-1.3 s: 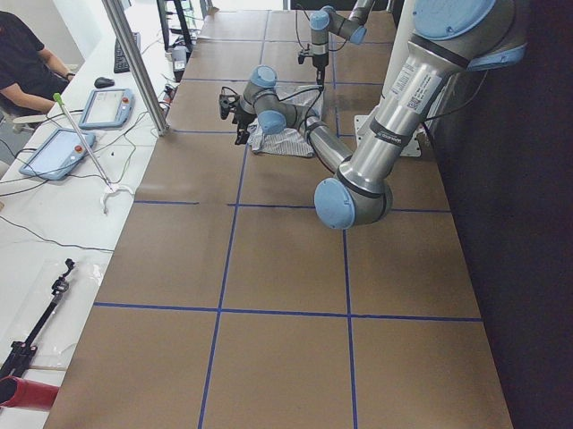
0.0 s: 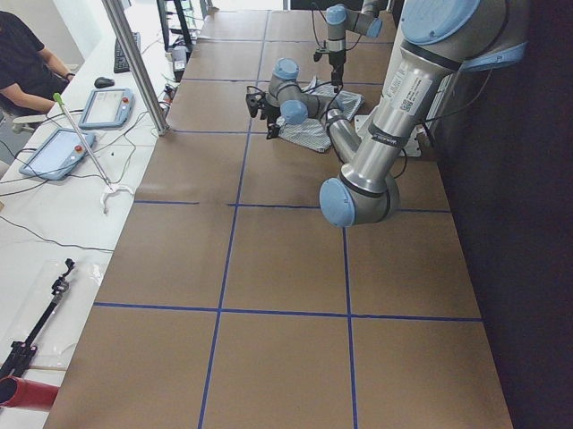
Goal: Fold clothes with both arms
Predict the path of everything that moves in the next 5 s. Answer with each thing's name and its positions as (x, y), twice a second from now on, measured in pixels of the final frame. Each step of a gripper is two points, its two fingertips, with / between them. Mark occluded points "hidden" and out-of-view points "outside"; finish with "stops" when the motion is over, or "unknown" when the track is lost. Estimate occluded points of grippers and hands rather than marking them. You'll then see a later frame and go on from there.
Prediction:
striped shirt: (317, 117) (314, 117) (311, 118) (307, 118) (307, 117) (306, 117) (305, 117) (295, 126) (284, 135) (272, 142) (265, 145)
robot's left gripper: (271, 139)/(265, 121) (314, 142)/(303, 128) (324, 151)/(311, 139) (327, 153)/(315, 142) (326, 152)/(317, 144) (322, 149)/(321, 148) (309, 146)/(309, 146) (279, 151)/(278, 151) (242, 149)/(242, 149) (211, 148)/(211, 147) (197, 155)/(197, 146)
robot's right gripper: (335, 93)/(339, 86) (304, 77)/(309, 73) (297, 74)/(302, 70) (297, 74)/(302, 70) (296, 73)/(302, 69) (295, 72)/(301, 68) (294, 71)/(300, 67) (293, 70)/(299, 67) (291, 70)/(297, 66) stops

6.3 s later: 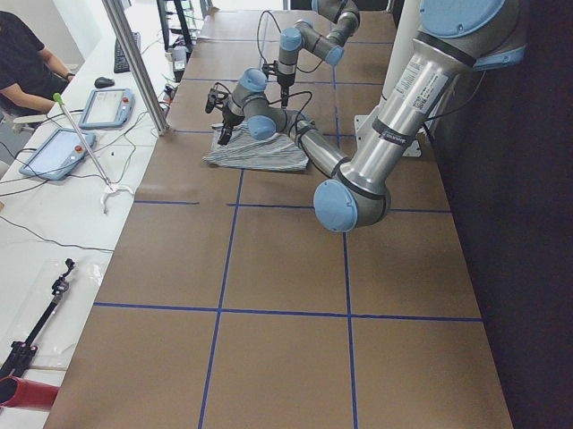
robot's right gripper: (284, 111)/(284, 98) (302, 123)/(300, 108) (306, 129)/(304, 113) (306, 129)/(303, 114) (306, 128)/(304, 112) (303, 124)/(301, 108) (309, 107)/(307, 91) (305, 110)/(302, 94) (302, 121)/(298, 106) stops

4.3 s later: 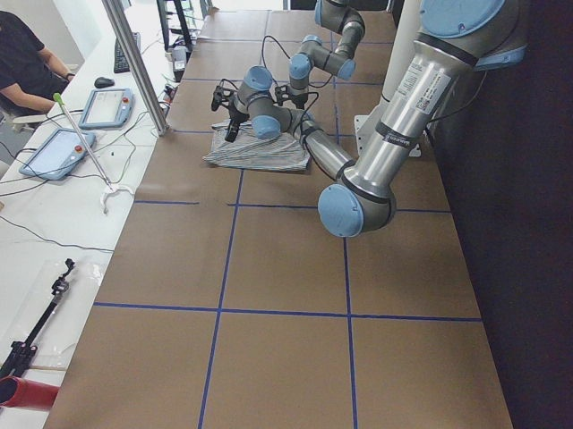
robot's right gripper: (302, 123)/(298, 108) (302, 125)/(299, 109) (303, 123)/(300, 108) (305, 113)/(302, 98) (303, 115)/(299, 101) (300, 119)/(296, 108) (300, 123)/(297, 116) (297, 129)/(295, 125) (297, 128)/(296, 126) (297, 127)/(296, 126) (298, 122)/(298, 122)

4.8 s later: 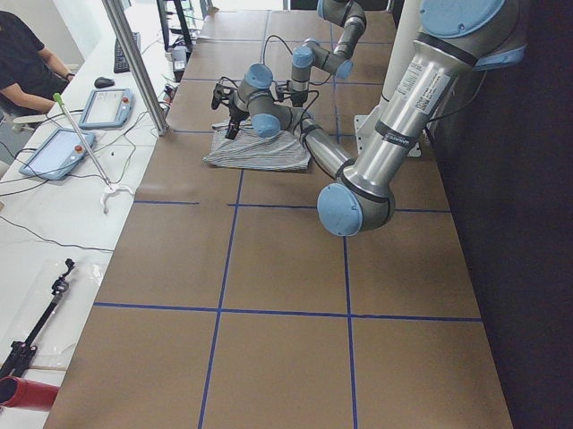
robot's left gripper: (228, 138)/(232, 118) (228, 138)/(232, 118) (228, 138)/(232, 118) (228, 138)/(232, 118) (225, 138)/(229, 118) (221, 140)/(226, 119) (220, 140)/(225, 120) (220, 140)/(225, 120) (234, 143)/(235, 122) (276, 148)/(268, 130) (306, 162)/(295, 147)
robot's right gripper: (297, 124)/(297, 124) (299, 117)/(299, 117) (299, 115)/(298, 111) (280, 114)/(278, 101) (258, 122)/(257, 109) (252, 126)/(251, 112) (248, 117)/(246, 103) (238, 94)/(236, 81) (242, 89)/(242, 78) (265, 84)/(267, 76) (271, 87)/(274, 79)

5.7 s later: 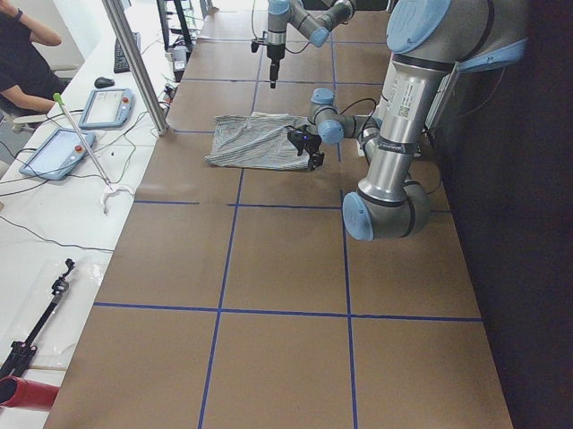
robot's left gripper: (312, 170)/(300, 157) (311, 171)/(301, 160) (307, 168)/(302, 163) (305, 162)/(305, 161) (305, 158)/(305, 157) (306, 154)/(306, 153) (306, 149)/(306, 149) (307, 146)/(307, 145) stops
robot's right gripper: (273, 90)/(276, 82) (274, 91)/(277, 82) (274, 91)/(277, 83) (274, 90)/(276, 82) (277, 93)/(281, 85) (292, 107)/(301, 100) (299, 118)/(312, 111) (297, 128)/(311, 119) stops

